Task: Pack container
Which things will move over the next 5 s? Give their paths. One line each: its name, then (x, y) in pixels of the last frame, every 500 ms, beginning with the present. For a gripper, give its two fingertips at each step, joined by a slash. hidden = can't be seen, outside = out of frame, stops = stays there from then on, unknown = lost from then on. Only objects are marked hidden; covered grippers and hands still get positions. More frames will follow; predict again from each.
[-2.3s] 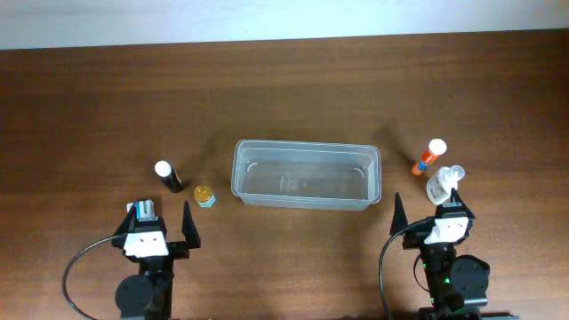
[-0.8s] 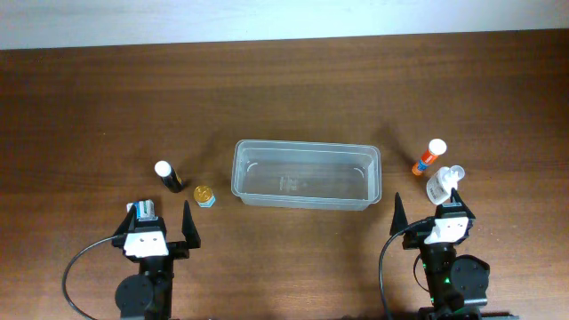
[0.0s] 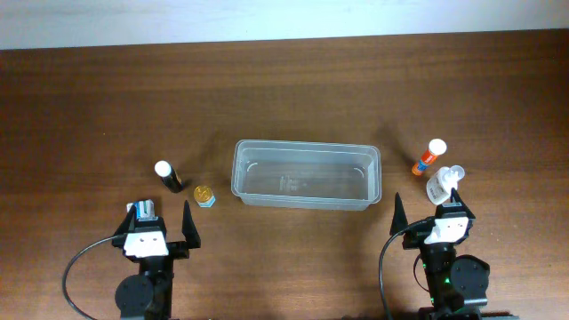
robot's left gripper: (136, 207)/(185, 203) (136, 207)/(185, 203) (136, 207)/(185, 203) (136, 207)/(185, 203) (136, 207)/(185, 203) (136, 207)/(185, 203) (139, 207)/(187, 203) (136, 202)/(184, 197) (136, 185)/(184, 178) (160, 174)/(203, 170) (161, 173)/(204, 170)
robot's right gripper: (399, 195)/(445, 191) (399, 195)/(445, 191) (399, 195)/(445, 191) (399, 195)/(445, 191) (399, 195)/(445, 191) (399, 195)/(445, 191) (399, 195)/(445, 191) (404, 194)/(452, 190) (408, 172)/(457, 171) (428, 135)/(475, 145) (416, 155)/(456, 163)

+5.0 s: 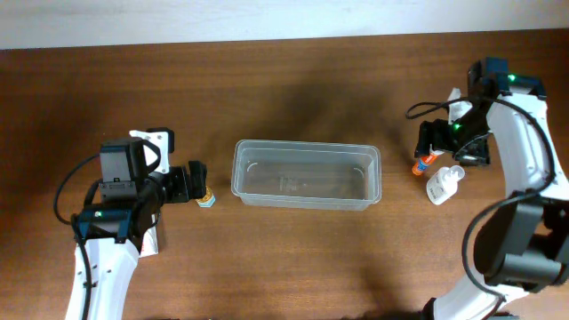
orange tube with white cap: (429, 157) (429, 157) (431, 156) (421, 141) (396, 151) (371, 162) stops
robot's right gripper: (416, 155)/(456, 163) (424, 156)/(440, 159) (429, 153)/(436, 154) (421, 138)/(427, 138) (366, 157)/(371, 155) (364, 164)/(374, 162) (362, 164)/(383, 158) (380, 134)/(416, 131) (448, 156)/(488, 170) (440, 176)/(461, 183) (446, 179)/(452, 182)

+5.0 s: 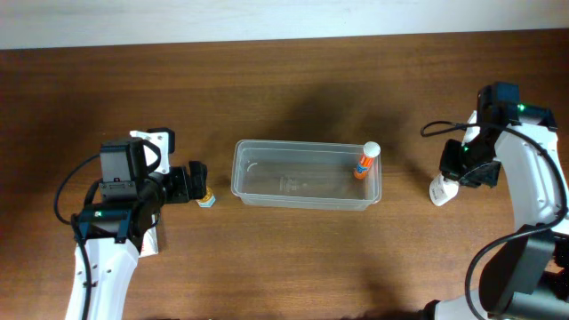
white bottle with clear cap: (446, 186) (443, 175) (388, 172) (368, 183) stops
dark bottle with white cap: hidden hidden hidden hidden hidden hidden hidden (169, 177) (171, 177) (197, 175) (267, 165)
robot's left gripper: (161, 174)/(205, 170) (161, 174)/(205, 170) (161, 174)/(205, 170) (161, 174)/(205, 171) (161, 174)/(205, 171) (161, 174)/(205, 171) (147, 173)/(192, 167) (142, 190)/(182, 178) (157, 179)/(169, 175) (162, 179)/(172, 176) (231, 145)/(243, 147)
robot's right gripper: (446, 179)/(452, 181) (454, 165)/(460, 167) (397, 172)/(403, 171) (369, 184)/(375, 183) (367, 187)/(386, 184) (371, 156)/(409, 151) (438, 168)/(485, 181) (435, 172)/(481, 185) stops

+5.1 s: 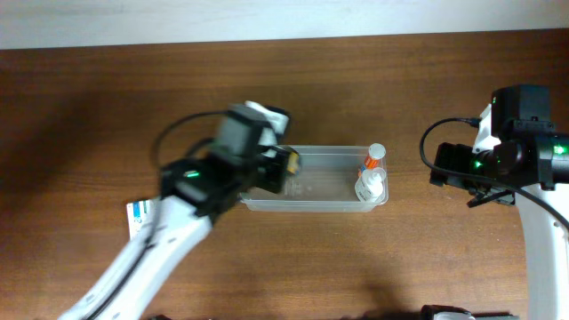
dark bottle with white cap: (285, 163) hidden hidden hidden (339, 185) stops
small jar with gold lid: hidden (204, 196) (204, 196) (204, 196) (204, 196) (204, 196) (205, 197) hidden hidden hidden (306, 187)
robot's left gripper: (272, 156)/(284, 160) (324, 175)/(334, 180) (326, 175)/(347, 188) (292, 143)/(334, 163) (162, 159)/(211, 151) (180, 199)/(222, 191) (199, 203)/(216, 200) (200, 180)/(216, 176) (284, 155)/(302, 158) (309, 172)/(324, 176) (296, 175)/(326, 183)
robot's right gripper: (433, 173)/(478, 186) (448, 175)/(491, 193) stops

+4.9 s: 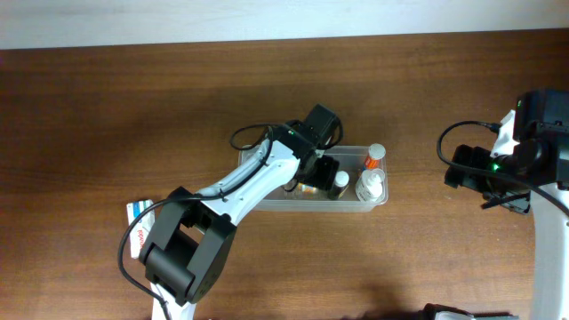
small jar with gold lid: (308, 185) (301, 196) stops
white Panadol box: (142, 228) (142, 228) (142, 228) (140, 229) (137, 229) (138, 227) (148, 201) (157, 166) hidden (300, 172) (300, 172)
robot's left gripper: (301, 172)/(331, 180) (217, 131)/(268, 134) (106, 204)/(151, 180) (132, 241)/(170, 217) (134, 244)/(171, 221) (140, 240)/(162, 227) (144, 229)/(153, 224) (225, 147)/(232, 149) (286, 160)/(292, 175) (286, 159)/(293, 175) (167, 122)/(215, 130)
robot's right gripper: (447, 176)/(491, 194) (447, 176)/(491, 194) (447, 176)/(491, 194) (447, 176)/(491, 194) (447, 176)/(491, 194) (447, 176)/(491, 194) (447, 176)/(491, 194) (447, 176)/(491, 194) (447, 176)/(491, 194) (447, 176)/(491, 193) (414, 156)/(463, 162)

